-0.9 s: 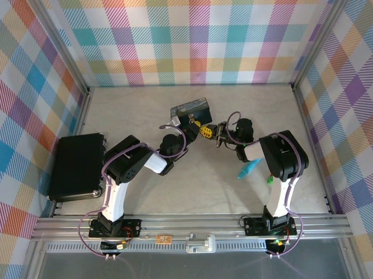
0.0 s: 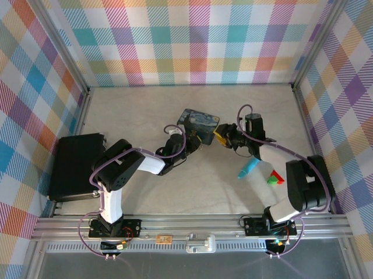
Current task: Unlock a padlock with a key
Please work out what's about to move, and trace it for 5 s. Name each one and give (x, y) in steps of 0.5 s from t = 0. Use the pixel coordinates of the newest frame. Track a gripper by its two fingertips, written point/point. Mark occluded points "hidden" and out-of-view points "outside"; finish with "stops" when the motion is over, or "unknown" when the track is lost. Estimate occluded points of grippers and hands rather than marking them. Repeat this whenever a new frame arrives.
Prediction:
robot's left gripper: (198, 139)/(199, 138) (194, 146)/(198, 144) (171, 142)/(178, 137) (161, 141)/(168, 135) (157, 143)/(164, 137) (158, 143)/(165, 137) (168, 142)/(173, 138) (188, 142)/(191, 139) (194, 138)/(197, 136) stops
robot's right gripper: (215, 130)/(219, 135) (218, 137)/(226, 140) (196, 145)/(207, 143) (191, 148)/(202, 143) (193, 148)/(201, 142) (197, 144)/(199, 144) (202, 146)/(203, 145) (200, 145)/(202, 144) (199, 146)/(200, 145) (200, 146)/(201, 145) (201, 143)/(210, 141)

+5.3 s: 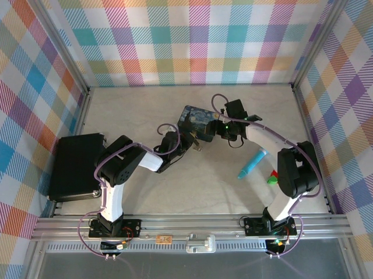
blue painted tin box: (198, 123) (194, 123) (190, 122) stops
small black padlock: (194, 139) (190, 139) (186, 139) (184, 139) (182, 143) (182, 154) (180, 165) (180, 171) stops
silver keys on a ring: (198, 147) (193, 146) (189, 145) (187, 144) (186, 149) (187, 159) (185, 170) (184, 176) stops
robot's left gripper: (193, 136)/(193, 136) (190, 135)/(190, 135) (182, 134)/(182, 134) (177, 133)/(177, 133) (173, 136)/(173, 136) (178, 150)/(178, 150) (179, 164)/(179, 164) (173, 163)/(183, 161) (129, 131)/(145, 126) (109, 144)/(125, 141) (113, 141)/(128, 138)
robot's right gripper: (209, 131)/(223, 133) (210, 125)/(222, 131) (212, 125)/(223, 131) (213, 124)/(224, 130) (215, 120)/(228, 125) (217, 129)/(236, 131) (218, 129)/(237, 131) (226, 134)/(246, 135) (250, 135)/(270, 136) stops

